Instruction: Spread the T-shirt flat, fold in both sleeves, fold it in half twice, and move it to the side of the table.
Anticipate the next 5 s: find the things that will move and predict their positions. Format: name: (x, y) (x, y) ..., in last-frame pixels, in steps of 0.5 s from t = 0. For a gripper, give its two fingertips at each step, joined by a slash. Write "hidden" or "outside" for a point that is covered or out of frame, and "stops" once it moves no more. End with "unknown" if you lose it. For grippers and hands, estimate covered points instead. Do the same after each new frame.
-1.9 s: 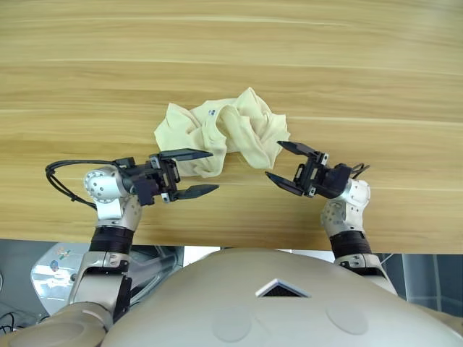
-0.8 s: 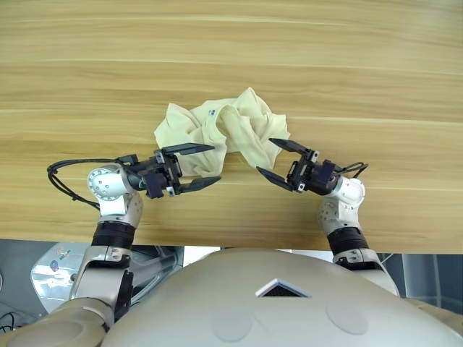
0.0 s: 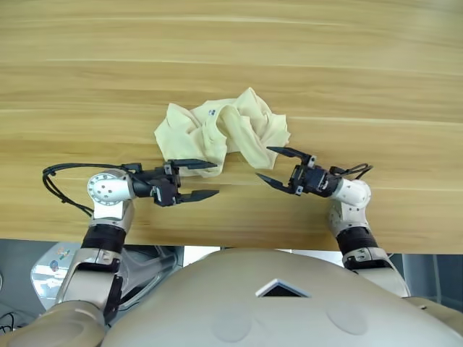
left gripper: (218, 166)/(219, 192) (208, 169)/(208, 192) (209, 159)/(209, 182) (211, 149)/(210, 173) (211, 151)/(212, 173) (211, 152)/(214, 174) (213, 154)/(216, 175) (214, 157)/(214, 171) (214, 157)/(213, 166) (214, 158)/(213, 164) (215, 158)/(213, 163)
right gripper: (266, 147)/(255, 173) (276, 151)/(267, 173) (290, 140)/(279, 162) (303, 129)/(291, 150) (301, 132)/(289, 153) (290, 142)/(280, 163) (270, 153)/(262, 175) (260, 156)/(254, 178) (260, 153)/(255, 171) (260, 148)/(259, 160) (261, 145)/(261, 150)

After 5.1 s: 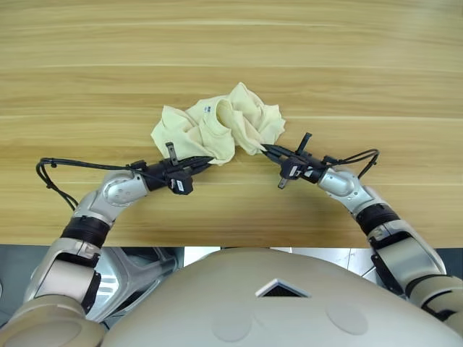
pale yellow T-shirt: (218, 127) (228, 129) (242, 58) (277, 67) (257, 179) (245, 72) (224, 23) (240, 95) (245, 116) (248, 126) (256, 138)
left gripper: (215, 158)/(213, 163) (198, 142)/(196, 147) (122, 0)/(126, 2) outside (98, 124)/(94, 133) (135, 26)/(132, 35) outside (129, 90)/(129, 97) (175, 170)/(171, 176) (162, 175)/(159, 181) (164, 177)/(162, 195)
right gripper: (261, 145)/(261, 150) (280, 171)/(277, 176) (381, 41)/(375, 48) outside (419, 161)/(425, 175) (391, 26)/(391, 36) outside (333, 130)/(337, 138) (321, 173)/(325, 181) (316, 189)/(321, 195) (318, 218)/(323, 227)

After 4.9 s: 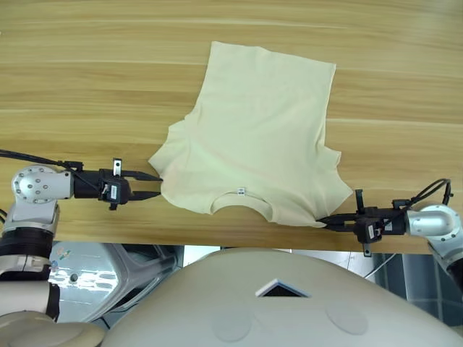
left gripper: (163, 180)/(161, 193) (165, 167)/(166, 204) (157, 126)/(167, 168) (188, 134)/(191, 151) (191, 148)/(192, 153) (180, 135)/(182, 146) (163, 140)/(165, 164) (139, 128)/(145, 168) (150, 136)/(153, 170) (153, 151)/(153, 167) (155, 157)/(154, 165)
right gripper: (316, 220)/(323, 227) (323, 210)/(326, 228) (347, 146)/(342, 162) (320, 80)/(318, 85) (305, 74)/(303, 79) (345, 39)/(341, 42) (316, 132)/(315, 135) (310, 158)/(309, 160) stops

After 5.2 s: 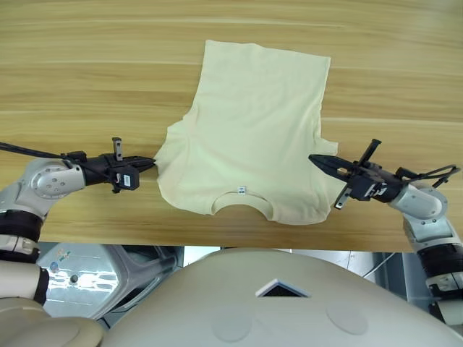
left gripper: (156, 160)/(155, 164) (155, 155)/(153, 160) (155, 139)/(153, 144) (187, 141)/(185, 146) (215, 157)/(213, 162) (227, 155)/(225, 164) (217, 117)/(219, 141) (201, 78)/(209, 119) (212, 82)/(219, 126) (199, 72)/(215, 119) (162, 52)/(196, 108)
right gripper: (309, 155)/(308, 158) (310, 153)/(310, 156) (310, 153)/(309, 156) (307, 152)/(307, 154) (306, 151)/(305, 153) (305, 150)/(304, 153) (304, 150)/(304, 153) (303, 150)/(303, 153) (301, 151)/(301, 154) (326, 150)/(321, 156) (391, 149)/(377, 162)

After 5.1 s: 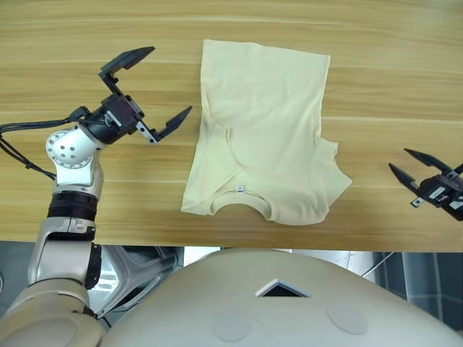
left gripper: (155, 48)/(192, 106) (158, 60)/(193, 114) (162, 64)/(195, 116) (165, 67)/(196, 119) (168, 67)/(199, 119) (171, 67)/(201, 119) (173, 65)/(203, 116) (177, 66)/(206, 118) (182, 68)/(211, 120) (177, 113)/(189, 160) (181, 153)/(179, 194)
right gripper: (404, 149)/(389, 163) (363, 178)/(355, 191) (346, 173)/(341, 186) (340, 177)/(341, 182) (339, 167)/(340, 173) (338, 157)/(339, 163) (305, 160)/(307, 166) (287, 162)/(290, 168) (277, 141)/(275, 156) (334, 141)/(322, 170) (339, 175)/(331, 207)

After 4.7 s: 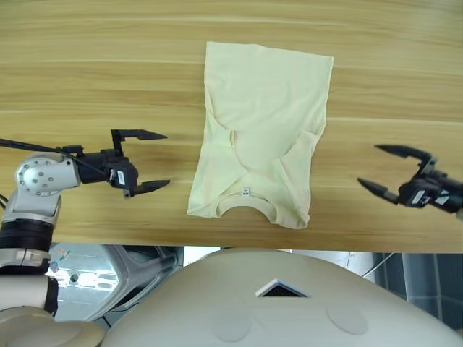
pale yellow T-shirt: (260, 132) (260, 132) (260, 132) (260, 132) (259, 133) (262, 141) (260, 142) (257, 141) (254, 126) (252, 111) (250, 105)
left gripper: (168, 137)/(171, 181) (190, 163)/(185, 202) (200, 179)/(190, 209) (204, 195)/(194, 210) (205, 206)/(200, 212) (205, 212)/(200, 217) (199, 198)/(194, 206) (192, 181)/(187, 191) (192, 133)/(190, 140) (192, 85)/(192, 90) (157, 48)/(181, 51)
right gripper: (374, 145)/(357, 179) (316, 195)/(313, 226) (296, 201)/(298, 227) (297, 205)/(299, 218) (298, 207)/(301, 216) (307, 217)/(312, 227) (326, 192)/(328, 203) (347, 158)/(347, 171) (325, 122)/(323, 132) (303, 87)/(300, 94) (312, 61)/(295, 69)

